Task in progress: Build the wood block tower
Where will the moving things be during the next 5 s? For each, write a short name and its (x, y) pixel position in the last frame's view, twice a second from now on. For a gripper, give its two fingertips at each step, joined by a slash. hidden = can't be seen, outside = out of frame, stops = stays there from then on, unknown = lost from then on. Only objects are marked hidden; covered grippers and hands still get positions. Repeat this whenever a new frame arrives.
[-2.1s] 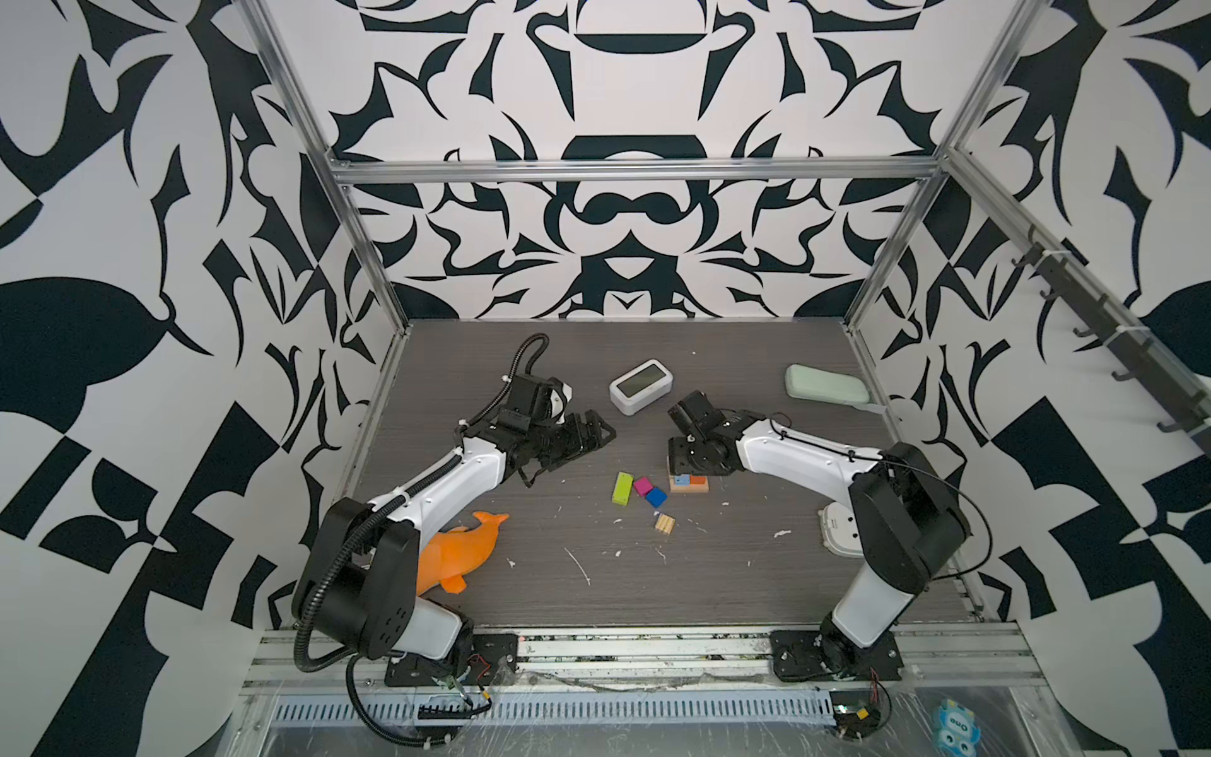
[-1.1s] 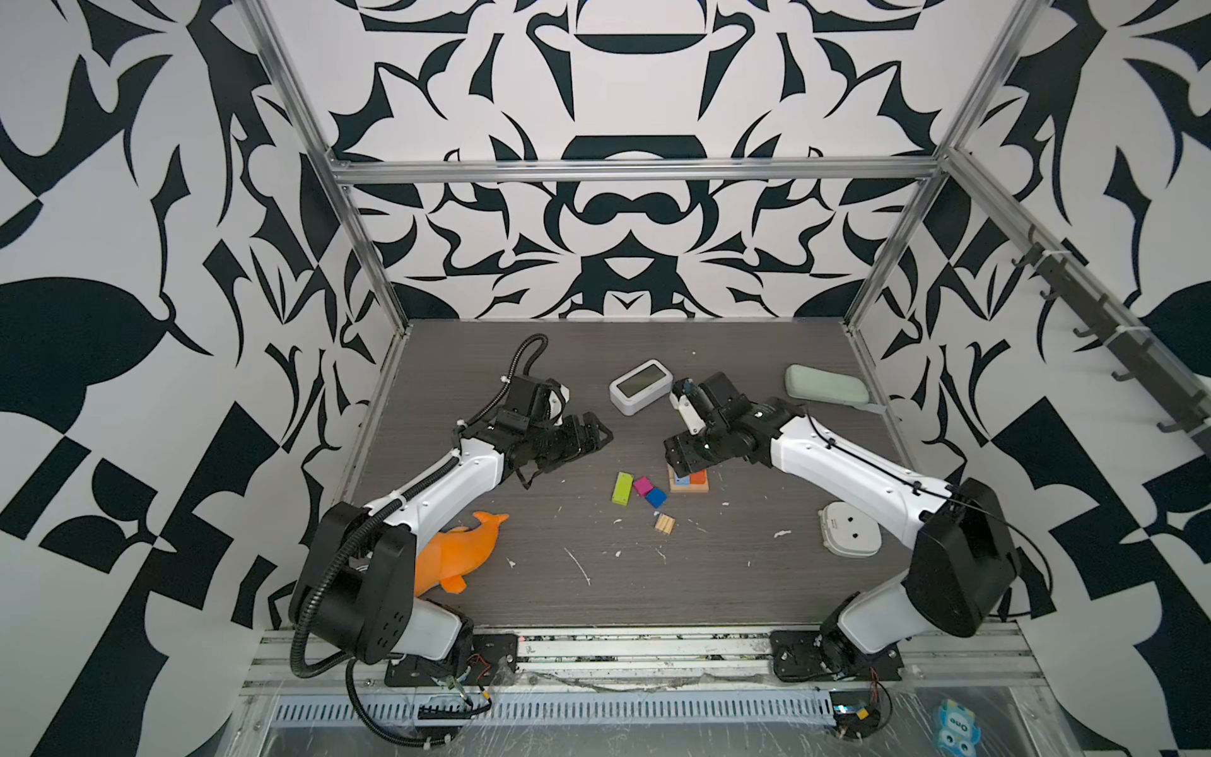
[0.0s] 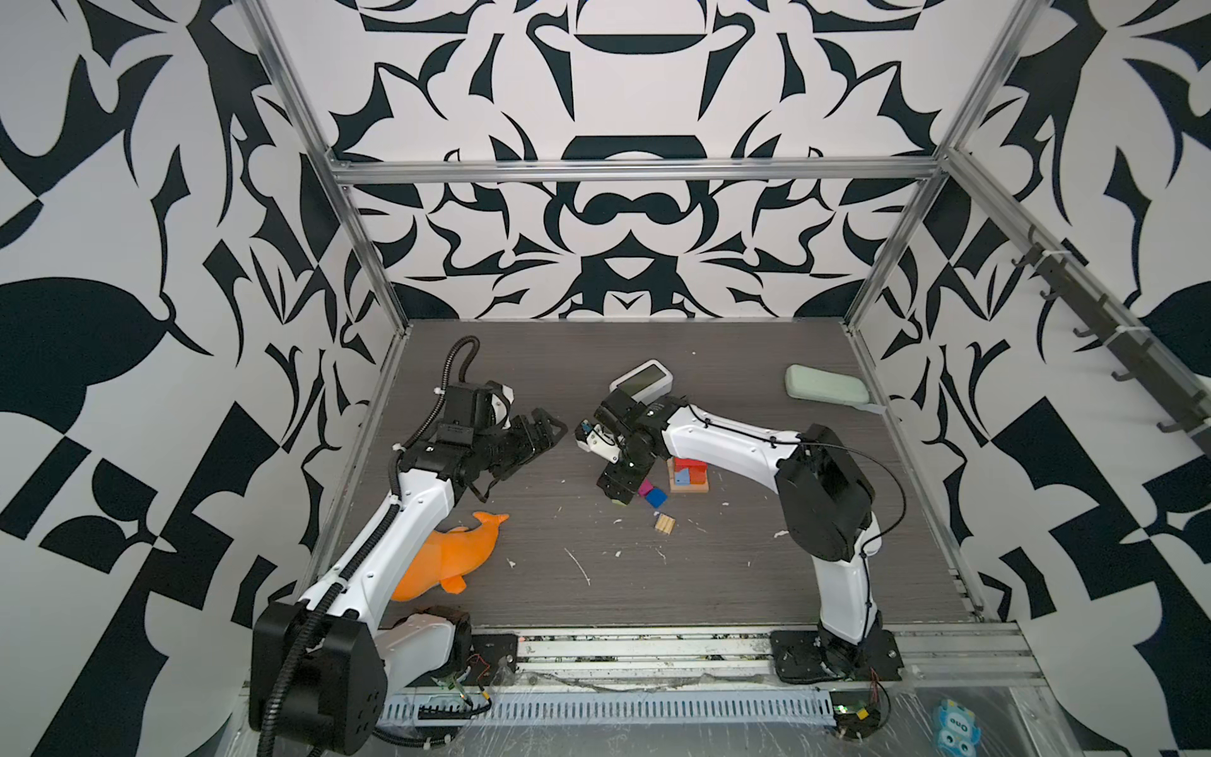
robot's left gripper: (531, 451)/(564, 429) (530, 453)/(563, 431) (530, 454)/(563, 431) (531, 454)/(563, 431) (531, 454)/(563, 431) (532, 454)/(564, 432) (541, 453)/(572, 432) (558, 457)/(589, 437) stops
robot's right gripper: (609, 496)/(629, 465) (612, 501)/(629, 471) (613, 504)/(629, 476) (613, 506)/(628, 480) (612, 504)/(626, 481) (611, 495)/(628, 477) (617, 461)/(640, 449) (659, 457)/(686, 451) (677, 464)/(704, 462) stops

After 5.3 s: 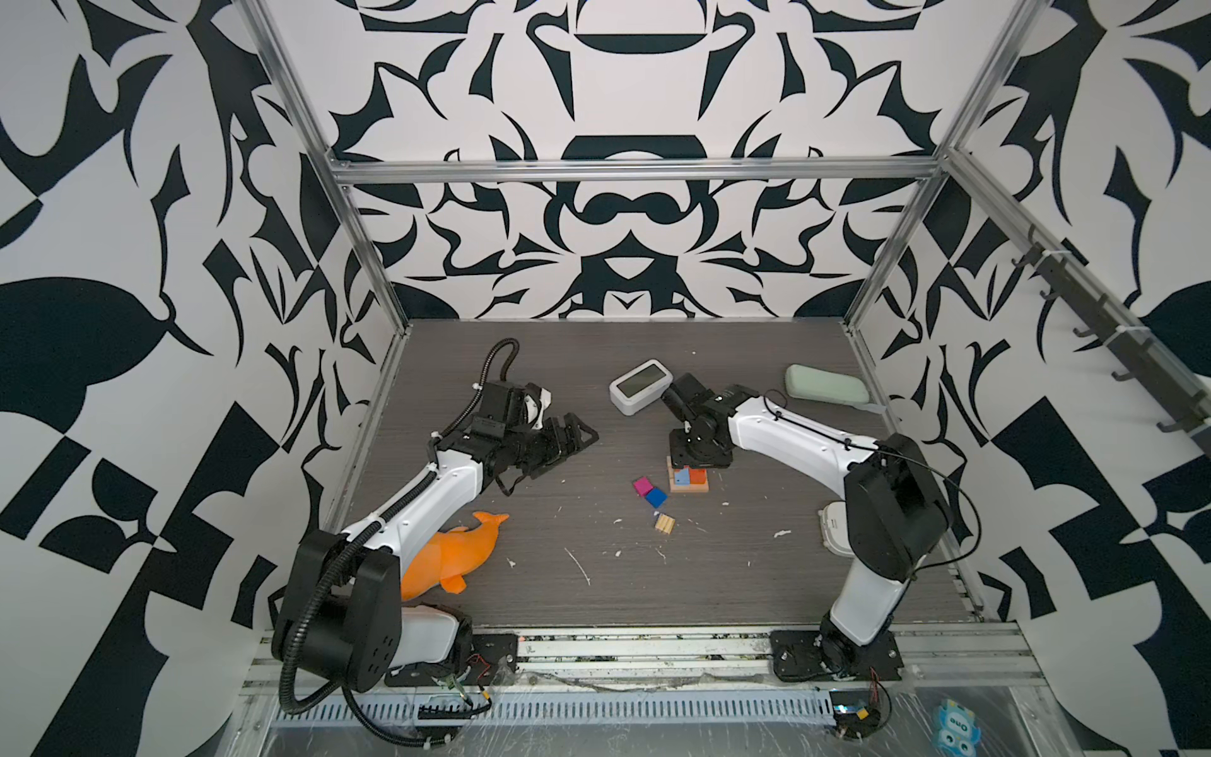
robot's right gripper: (679, 461)/(706, 461) (678, 461)/(706, 461) (675, 460)/(708, 460) (670, 456)/(715, 451) (679, 477)/(724, 471) (684, 475)/(727, 471) (683, 475)/(726, 472) (683, 473)/(726, 470) (683, 472)/(725, 469) (684, 470)/(727, 467) (678, 494)/(717, 485)

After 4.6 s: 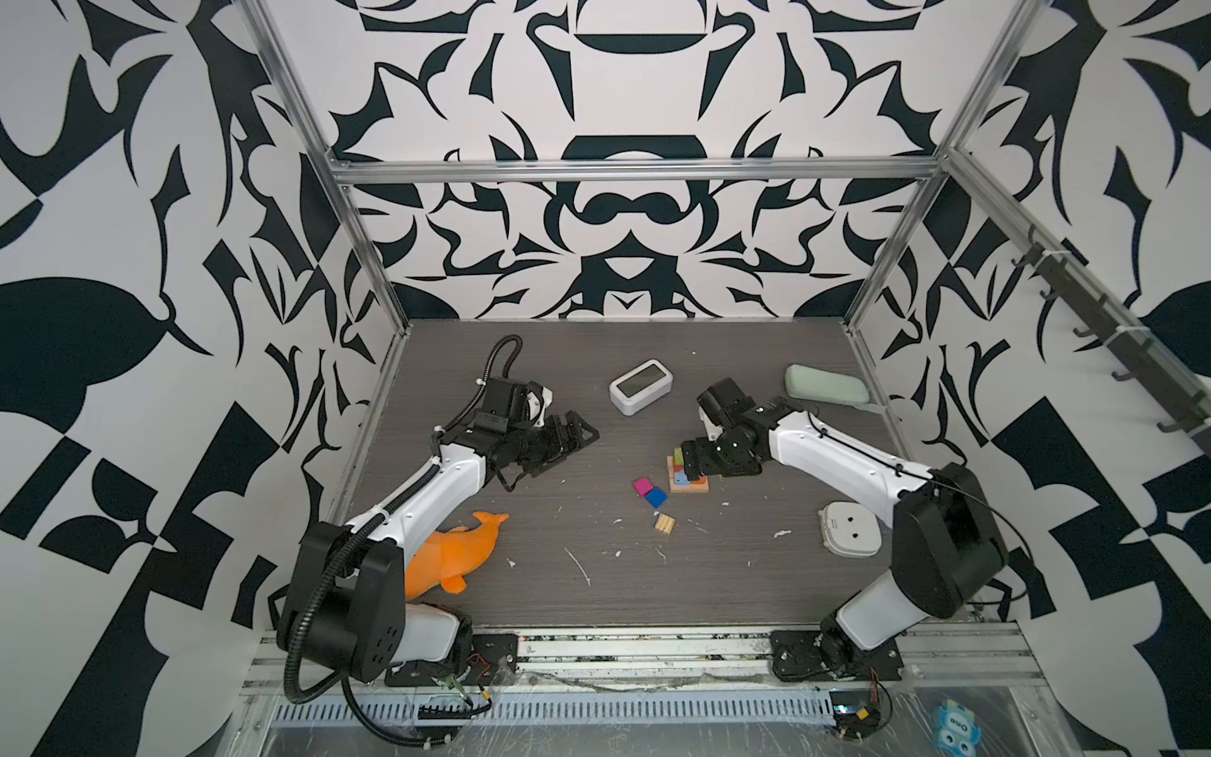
robot's right gripper: (686, 471)/(728, 468) (672, 502)/(710, 489) (656, 529)/(688, 506) (652, 531)/(679, 508) (651, 537)/(674, 513) (652, 539)/(671, 519) (656, 534)/(668, 521) (655, 522)/(665, 514) (665, 488)/(678, 483) (684, 457)/(697, 455) (684, 456)/(698, 454)

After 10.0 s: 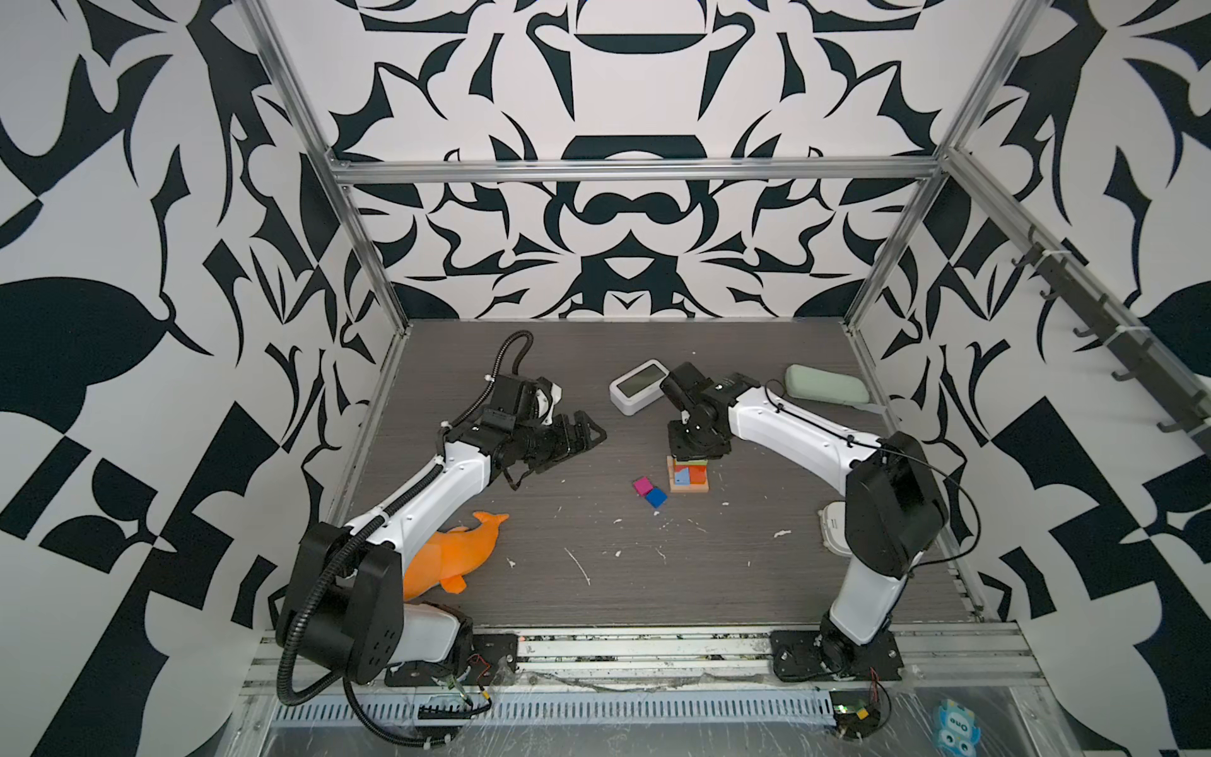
robot's left gripper: (572, 452)/(605, 436) (572, 452)/(605, 436) (568, 451)/(602, 435) (545, 443)/(578, 424) (541, 446)/(575, 427) (542, 448)/(575, 429) (542, 449)/(576, 430) (543, 447)/(576, 428) (545, 447)/(578, 427) (554, 449)/(585, 431) (569, 455)/(601, 438)
robot's right gripper: (680, 454)/(698, 453) (675, 452)/(703, 450) (652, 461)/(682, 448) (631, 484)/(658, 468) (623, 492)/(646, 476) (626, 489)/(647, 475) (628, 493)/(646, 481) (633, 491)/(644, 485) (631, 473)/(642, 468) (650, 444)/(663, 441) (684, 437)/(698, 435)

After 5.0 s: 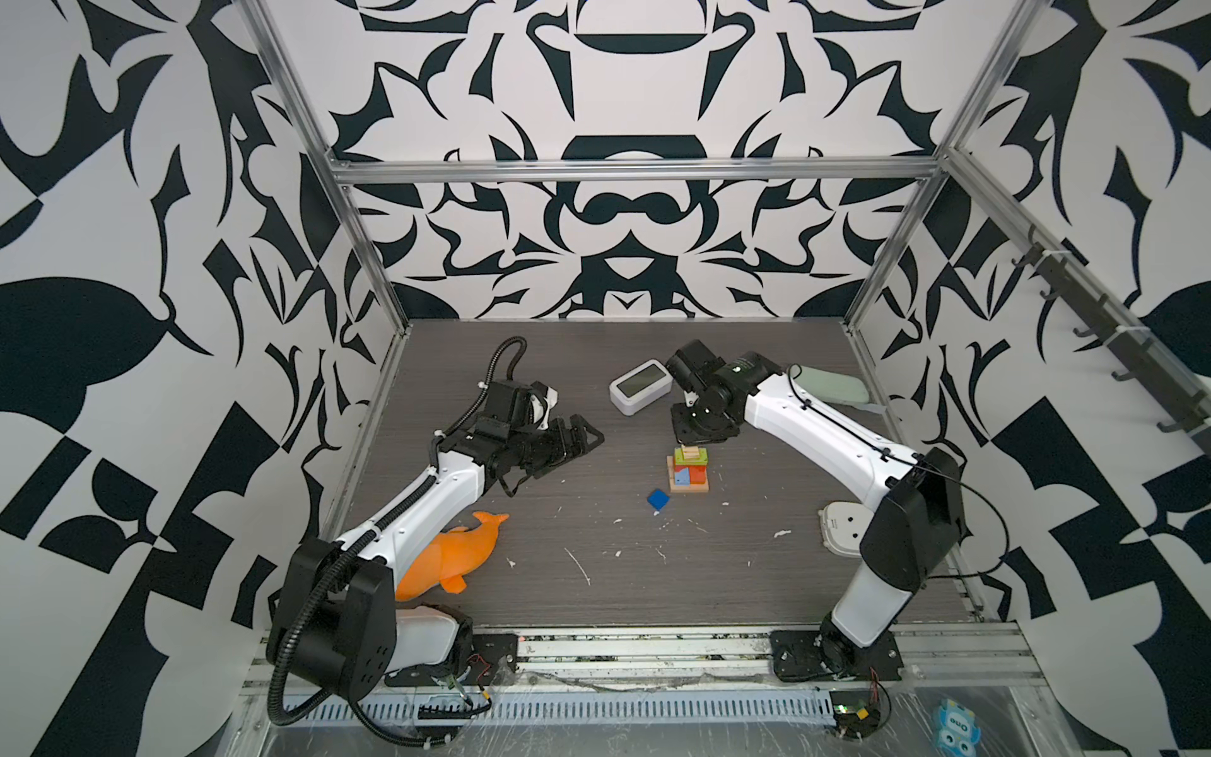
robot's right gripper: (684, 437)/(698, 435) (685, 443)/(698, 442) (684, 446)/(697, 444) (684, 445)/(697, 444) (684, 449)/(697, 447) (680, 449)/(702, 446) (675, 447)/(707, 442) (686, 457)/(726, 450) (695, 472)/(740, 466) stops

